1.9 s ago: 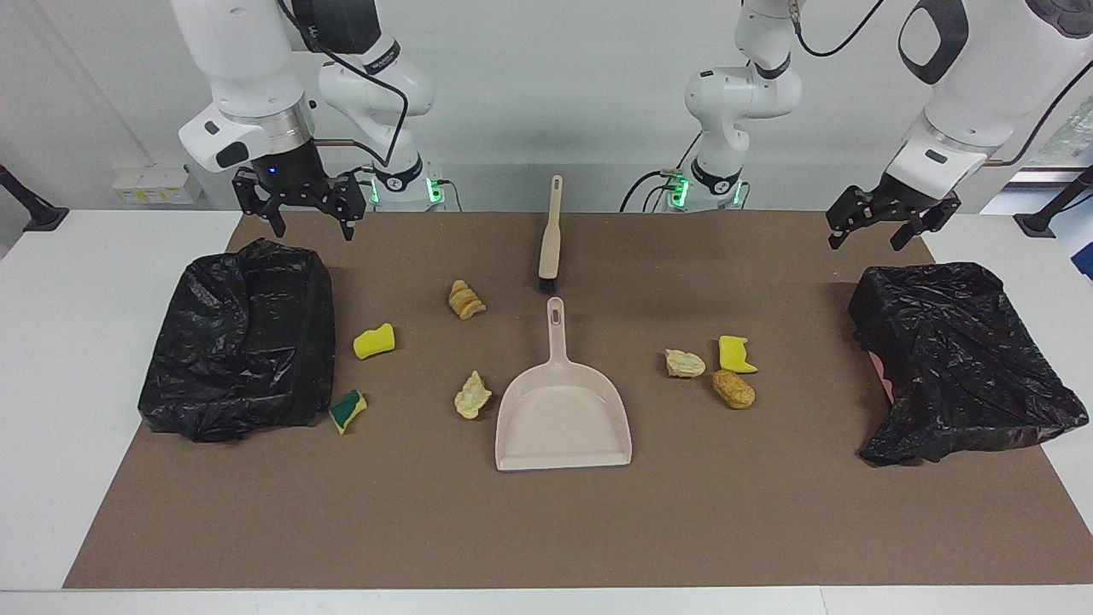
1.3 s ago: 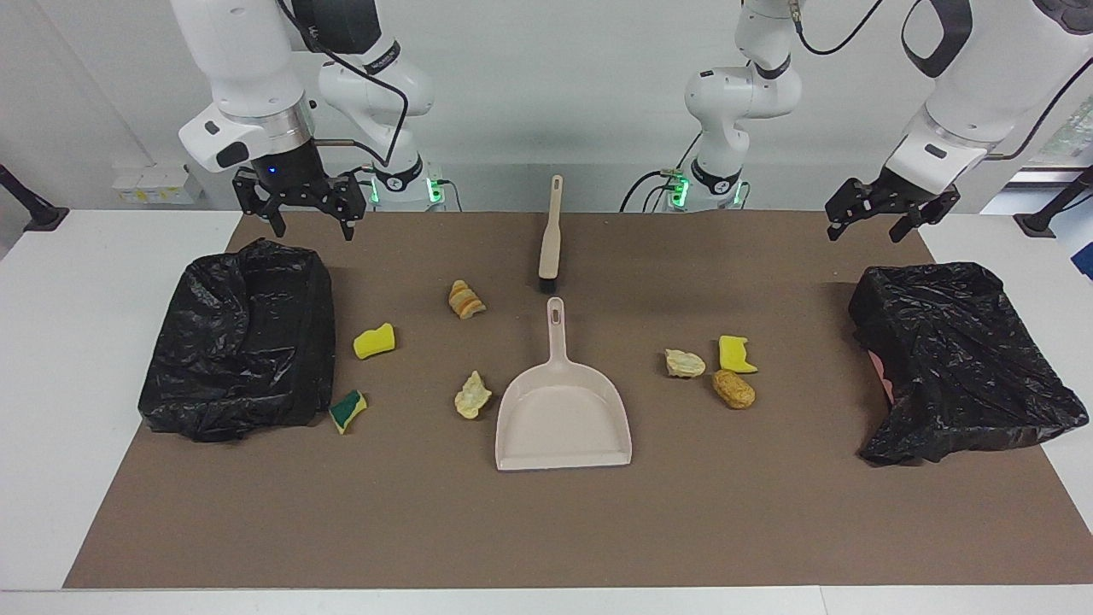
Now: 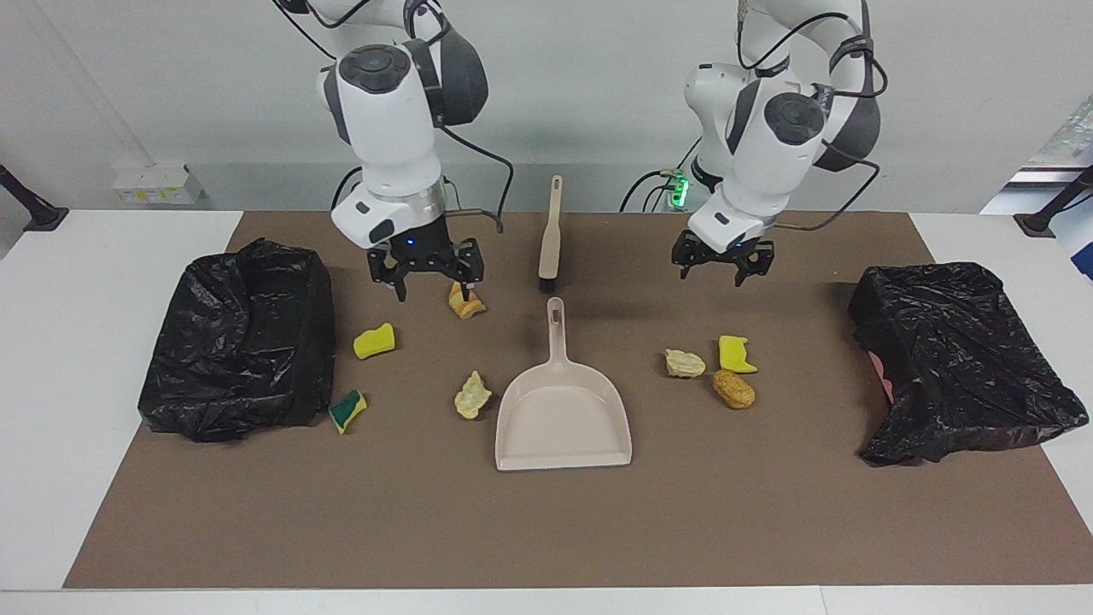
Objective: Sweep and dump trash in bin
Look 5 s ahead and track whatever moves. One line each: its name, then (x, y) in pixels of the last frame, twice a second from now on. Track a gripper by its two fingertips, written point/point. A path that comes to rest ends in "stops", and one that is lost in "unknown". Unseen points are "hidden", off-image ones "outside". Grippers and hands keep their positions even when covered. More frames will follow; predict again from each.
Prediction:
beige dustpan: (562, 410) (562, 410) (562, 410) (563, 411) (567, 414) (567, 419) (555, 411) (544, 392) (542, 363) (566, 358) (581, 359)
beige hand brush: (550, 239) (550, 239) hidden hidden hidden hidden (574, 257) (600, 269) (709, 298) (764, 332) (775, 354)
robot's left gripper: (688, 276)/(739, 283) (604, 266)/(647, 273) (550, 220)/(591, 227) (537, 205)/(575, 211) (541, 208)/(576, 213) (547, 212)/(571, 215) (559, 220)/(570, 221) (604, 242)/(615, 240) (684, 268)/(695, 263) (767, 295)/(778, 292) (756, 321)/(768, 320)
robot's right gripper: (404, 296)/(462, 297) (487, 319)/(540, 318) (530, 337)/(579, 334) (535, 337)/(580, 334) (551, 335)/(567, 334) (553, 343)/(568, 340) (481, 353)/(496, 344) (459, 336)/(468, 323) (453, 343)/(456, 329) (502, 356)/(502, 342) (506, 361)/(506, 347)

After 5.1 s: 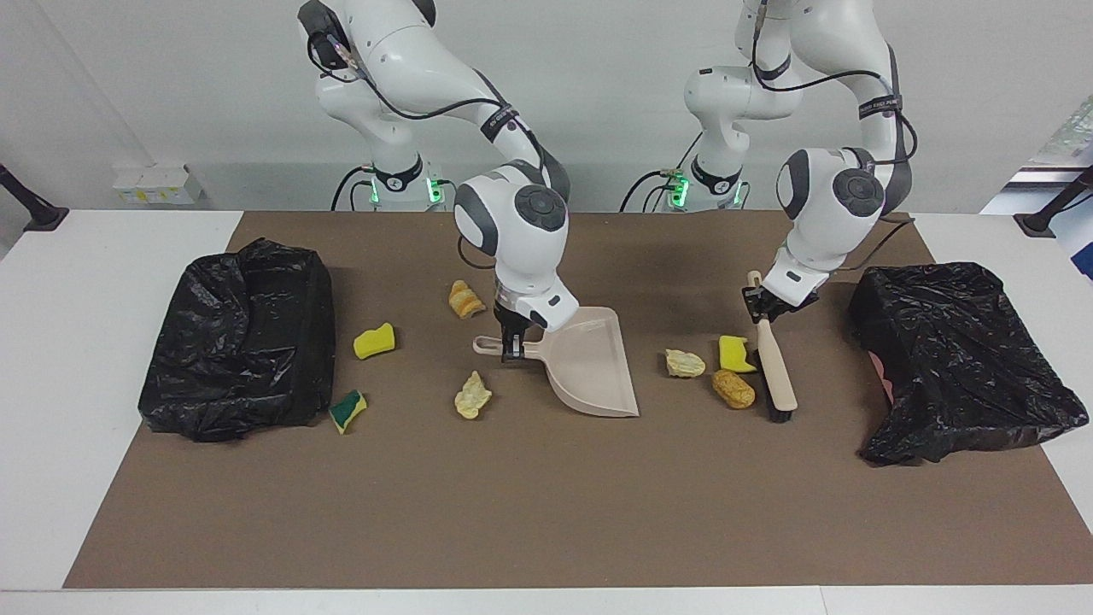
beige dustpan: (581, 359) (581, 359) (581, 359) (581, 359) (582, 362) (558, 371) (468, 365) (339, 341) (211, 311) (209, 311) (209, 297)
beige hand brush: (772, 355) (715, 349) (650, 332) (621, 323) (651, 319) (655, 296) (627, 278) (602, 274) stops
yellow and green sponge piece: (736, 354) (690, 340) (629, 324) (597, 316) (597, 321) (579, 329) (497, 320) (377, 295) (257, 269) (258, 274) (288, 281)
pale pastry piece: (685, 362) (663, 355) (607, 343) (575, 337) (573, 338) (551, 346) (466, 337) (343, 312) (222, 282) (222, 285) (256, 285)
golden bread roll: (733, 389) (692, 382) (628, 370) (591, 362) (587, 365) (564, 375) (474, 368) (344, 344) (219, 315) (223, 318) (266, 317)
robot's left gripper: (753, 320)/(765, 320) (707, 314)/(720, 315) (641, 296)/(653, 298) (604, 286)/(615, 287) (654, 282)/(666, 282) (626, 246)/(637, 244) (583, 242)/(594, 241) (593, 269)/(632, 264) (680, 302)/(724, 300) (768, 307)/(820, 309) (796, 278)/(853, 281)
robot's right gripper: (507, 361)/(506, 347) (507, 361)/(506, 347) (507, 361)/(507, 347) (507, 361)/(507, 347) (506, 365)/(506, 351) (453, 375)/(455, 360) (331, 352)/(336, 337) (175, 324)/(183, 310) (98, 298)/(105, 283) (112, 287)/(118, 272) (105, 265)/(109, 249)

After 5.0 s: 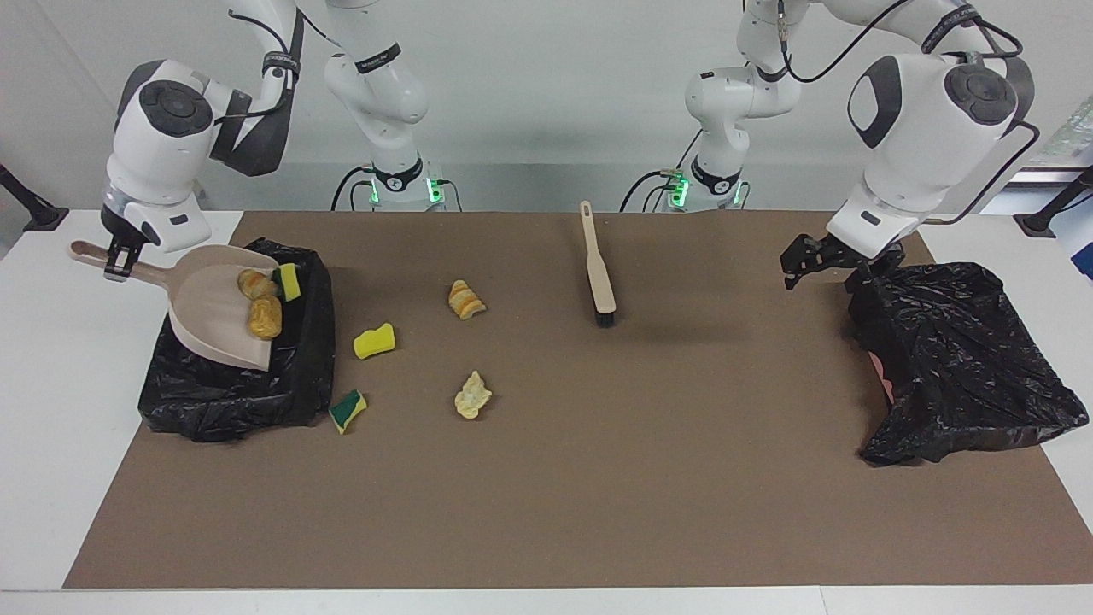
beige dustpan: (212, 299) (194, 285) (261, 309) (344, 328) (484, 418) (560, 447) (596, 458) (612, 447) stops
robot's left gripper: (796, 278)/(853, 281) (796, 279)/(852, 282) (809, 277)/(865, 279) (825, 257)/(883, 259) (832, 255)/(890, 256) stops
robot's right gripper: (106, 267)/(110, 251) (79, 243)/(85, 227) (162, 255)/(174, 242) (314, 281)/(329, 272) (432, 332)/(450, 327) (552, 362)/(570, 361) (592, 364)/(608, 363) (595, 364)/(612, 363) (593, 355)/(622, 354) (576, 289)/(627, 287) (577, 240)/(622, 237)

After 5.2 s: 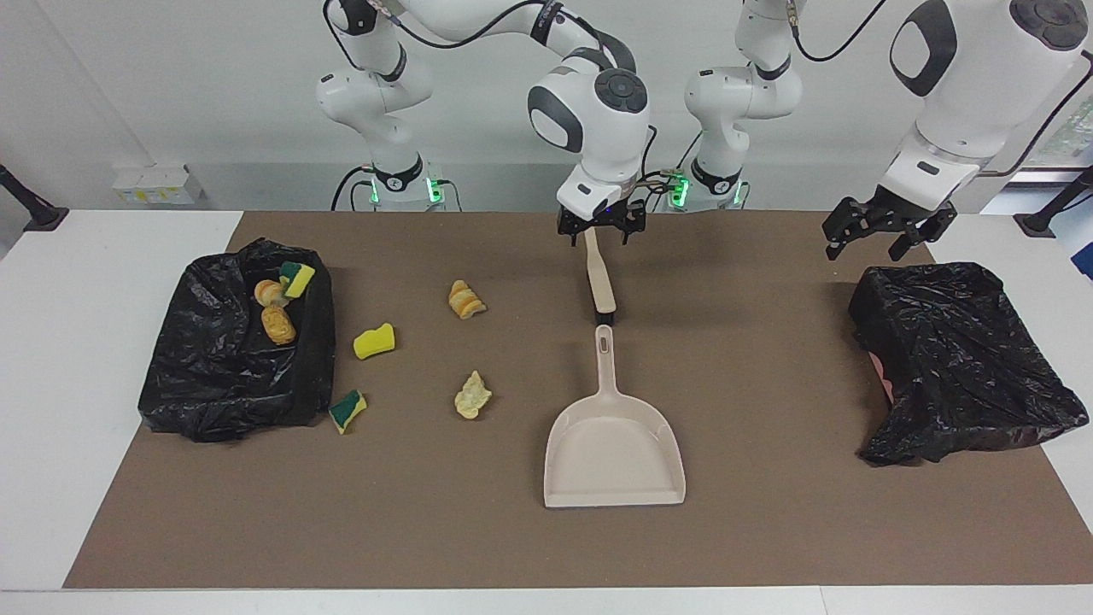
beige hand brush: (598, 273) (598, 273) (598, 273) (599, 272) (543, 253) (438, 280) (358, 307) (365, 306) (390, 317) (438, 350) (432, 324)
yellow and green sponge piece: (374, 342) (374, 342) (374, 342) (374, 342) (374, 342) (374, 342) (374, 342) (376, 337) (404, 343) (454, 371) (458, 372)
robot's left gripper: (834, 256)/(892, 256) (834, 256)/(892, 256) (834, 256)/(892, 256) (834, 256)/(892, 256) (834, 256)/(892, 256) (788, 274)/(848, 280) (696, 313)/(751, 326) (624, 347)/(674, 360) (575, 363)/(622, 372) (590, 374)/(612, 378) (618, 377)/(635, 380)
robot's right gripper: (575, 236)/(617, 233) (571, 235)/(610, 232) (576, 236)/(605, 234) (580, 231)/(591, 230) (518, 208)/(530, 210) (436, 246)/(447, 252) (385, 261)/(396, 268) (394, 261)/(404, 266) (438, 286)/(450, 289) (467, 301)/(479, 303) (451, 263)/(463, 268)

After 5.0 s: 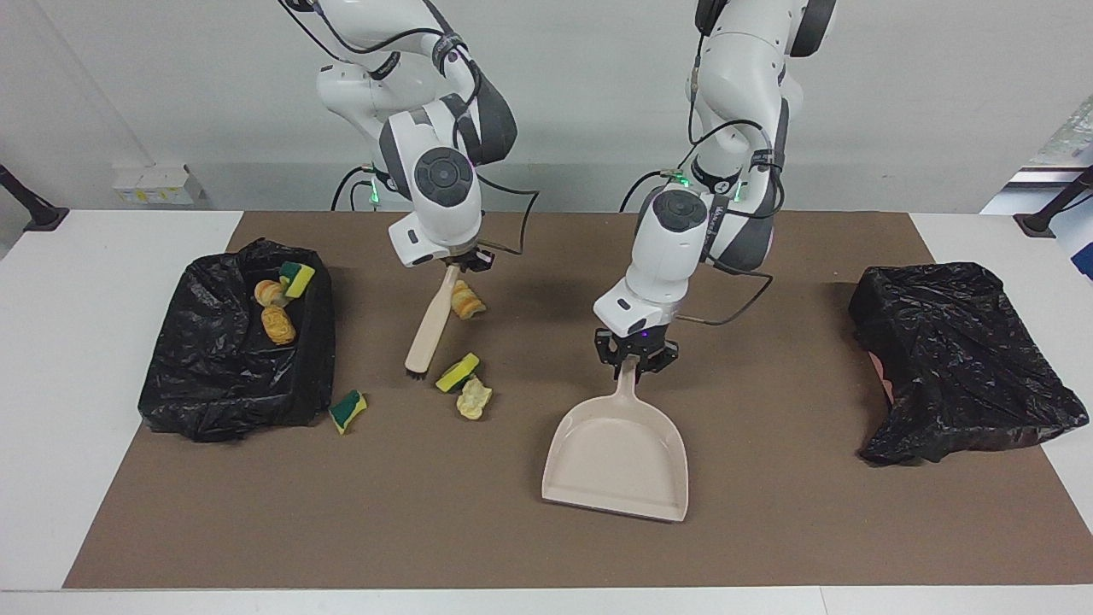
beige dustpan: (618, 451) (637, 436) (646, 425) (639, 408) (613, 377) (586, 363) (581, 363) (575, 362) (571, 359) (590, 375) (614, 384)
beige hand brush: (432, 323) (420, 294) (463, 261) (470, 267) (473, 301) (462, 337) (446, 343) (430, 361) (487, 348) (476, 345) (367, 374)
yellow and green sponge piece: (458, 372) (461, 369) (461, 369) (461, 369) (470, 370) (481, 371) (478, 372) (481, 372) (531, 365) (602, 379) (627, 389)
striped croissant piece: (465, 301) (465, 301) (465, 301) (467, 303) (468, 325) (467, 354) (468, 355) (469, 355) (515, 350) (588, 351) (615, 362)
pale pastry piece: (473, 398) (475, 398) (475, 398) (475, 398) (477, 399) (480, 401) (480, 401) (484, 401) (528, 395) (593, 402) (618, 413)
robot's left gripper: (621, 376)/(638, 380) (676, 367)/(691, 376) (704, 376)/(712, 391) (684, 357)/(686, 372) (654, 344)/(656, 358) (650, 340)/(654, 354) (642, 333)/(647, 347) (632, 330)/(637, 344) (630, 330)/(635, 344) (653, 344)/(658, 358) (679, 357)/(684, 372)
robot's right gripper: (450, 262)/(462, 267) (469, 234)/(478, 243) (507, 231)/(513, 240) (509, 254)/(517, 260) (490, 282)/(501, 286) (462, 285)/(475, 287) (420, 293)/(433, 294) (439, 308)/(451, 307) (492, 291)/(503, 287) (459, 293)/(472, 291) (374, 314)/(387, 316)

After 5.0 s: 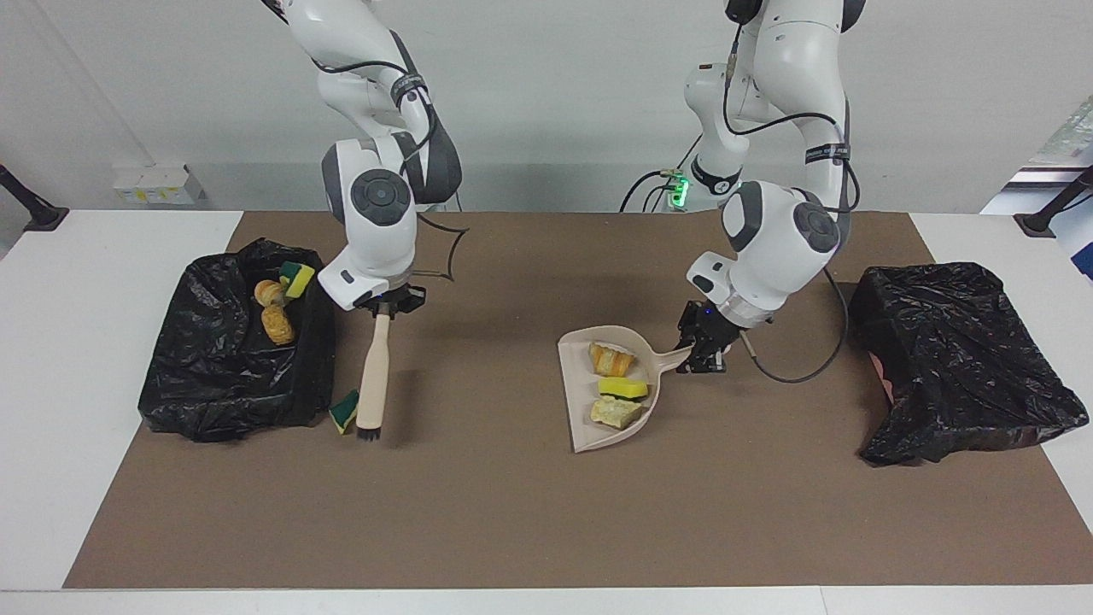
beige dustpan: (611, 383) (627, 385) (642, 386) (645, 385) (646, 384) (646, 384) (647, 384) (650, 381) (651, 381) (660, 384) (659, 376)
beige hand brush: (374, 374) (347, 380) (328, 386) (404, 373) (484, 354) (527, 344) (552, 332) (582, 317) (571, 309) (535, 328) (560, 325)
yellow and green sponge piece: (623, 388) (639, 391) (652, 393) (656, 391) (658, 389) (658, 389) (659, 389) (662, 389) stops
striped croissant piece: (611, 360) (627, 363) (640, 364) (643, 363) (644, 362) (644, 362) (646, 362) (650, 362) (651, 362) stops
pale pastry piece: (615, 412) (632, 414) (645, 415) (649, 413) (651, 412) (651, 412) (652, 411) (654, 410) (654, 410) (664, 411) (658, 405)
yellow and green sponge piece: (348, 410) (349, 410) (350, 410) (425, 397) (507, 380) (553, 369) (575, 364) (599, 361) (589, 358) stops
robot's left gripper: (676, 356)/(680, 371) (686, 359)/(690, 374) (710, 364)/(715, 378) (714, 362)/(718, 377) (715, 362)/(720, 376) (716, 360)/(721, 374) (718, 359)/(723, 374) (718, 357)/(724, 375) (727, 360)/(732, 374) (736, 362)/(741, 375) (718, 355)/(721, 369)
robot's right gripper: (379, 313)/(393, 315) (349, 323)/(363, 327) (345, 328)/(357, 332) (425, 316)/(438, 318) (489, 303)/(501, 303) (550, 284)/(562, 283) (590, 275)/(602, 274) (574, 262)/(586, 261) (536, 276)/(549, 276) (525, 285)/(537, 285) (583, 282)/(595, 281)

